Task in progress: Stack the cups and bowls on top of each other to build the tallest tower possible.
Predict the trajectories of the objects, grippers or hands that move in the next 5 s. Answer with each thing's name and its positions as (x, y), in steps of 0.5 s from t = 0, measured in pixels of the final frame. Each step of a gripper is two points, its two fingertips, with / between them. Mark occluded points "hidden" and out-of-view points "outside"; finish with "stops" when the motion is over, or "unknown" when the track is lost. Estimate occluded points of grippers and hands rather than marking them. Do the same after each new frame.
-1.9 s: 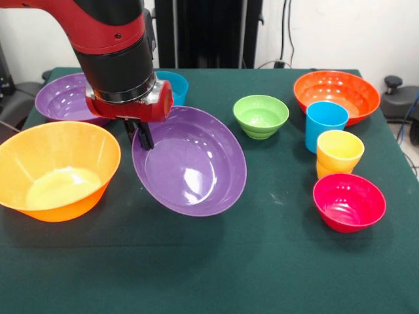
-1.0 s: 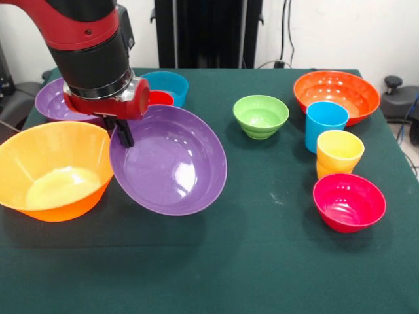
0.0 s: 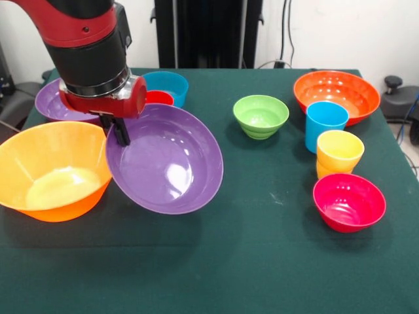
purple bowl: (164, 159) (161, 154) (162, 153) (166, 153) (172, 154) (183, 156) (190, 161) (195, 166) (197, 169) stops
gripper: (122, 146)/(122, 146) (117, 141)/(117, 141) (118, 139)/(118, 139) (121, 140)/(121, 140) (127, 141)/(127, 141) (140, 145)/(140, 145) (146, 150)/(146, 150) (153, 155)/(153, 155) (158, 159)/(158, 159) stops

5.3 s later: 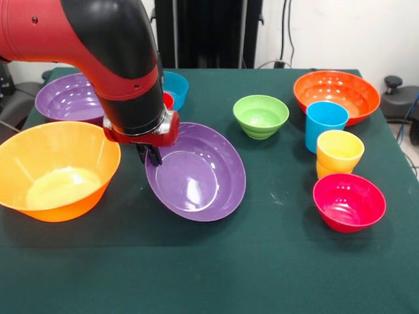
purple bowl: (196, 172) (194, 172) (194, 173) (192, 176) (192, 177) (191, 181) (190, 183) (190, 184) (189, 184) (189, 187) (188, 190)
gripper: (155, 165)/(155, 165) (154, 167)/(154, 167) (153, 171)/(153, 171) (149, 183)/(149, 183) (149, 183)/(149, 183) (147, 190)/(147, 190) (146, 194)/(146, 194) (146, 194)/(146, 194) (145, 194)/(145, 194) (153, 197)/(138, 195) (161, 200)/(138, 198)

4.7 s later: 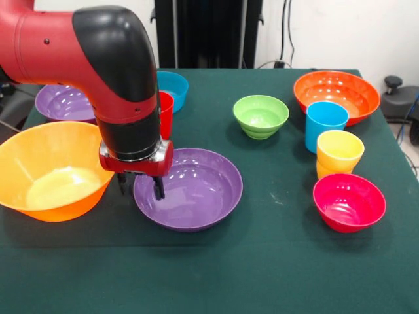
gripper: (158, 199)/(135, 196) (161, 200)/(138, 198) (160, 200)/(137, 198) (157, 199)/(133, 196) (149, 195)/(124, 192) (144, 192)/(118, 189) (143, 190)/(117, 186) (156, 188)/(128, 186) (162, 186)/(133, 184) (159, 185)/(130, 182) (158, 184)/(129, 181)

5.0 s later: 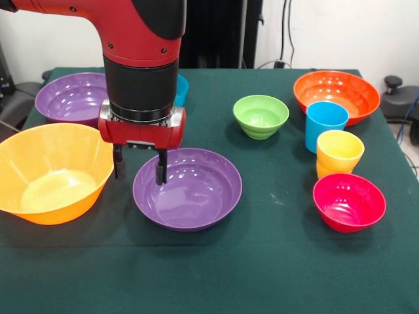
gripper: (158, 184)/(129, 181) (164, 183)/(135, 180) (172, 180)/(143, 177) (174, 172)/(144, 168) (169, 166)/(140, 162) (161, 162)/(132, 157) (163, 159)/(134, 154) (170, 158)/(143, 153) (185, 158)/(158, 154) (197, 155)/(170, 151) (214, 154)/(188, 149)

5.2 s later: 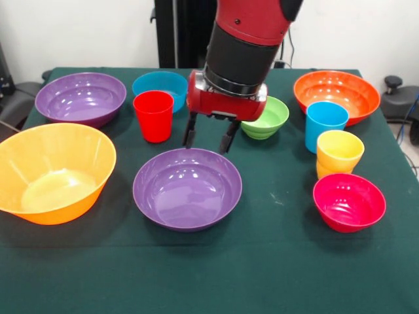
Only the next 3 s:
gripper: (221, 152)/(195, 148) (226, 150)/(200, 145) (234, 150)/(208, 145) (240, 154)/(214, 147) (251, 162)/(224, 155) (265, 171)/(238, 165) (274, 169)/(248, 164)

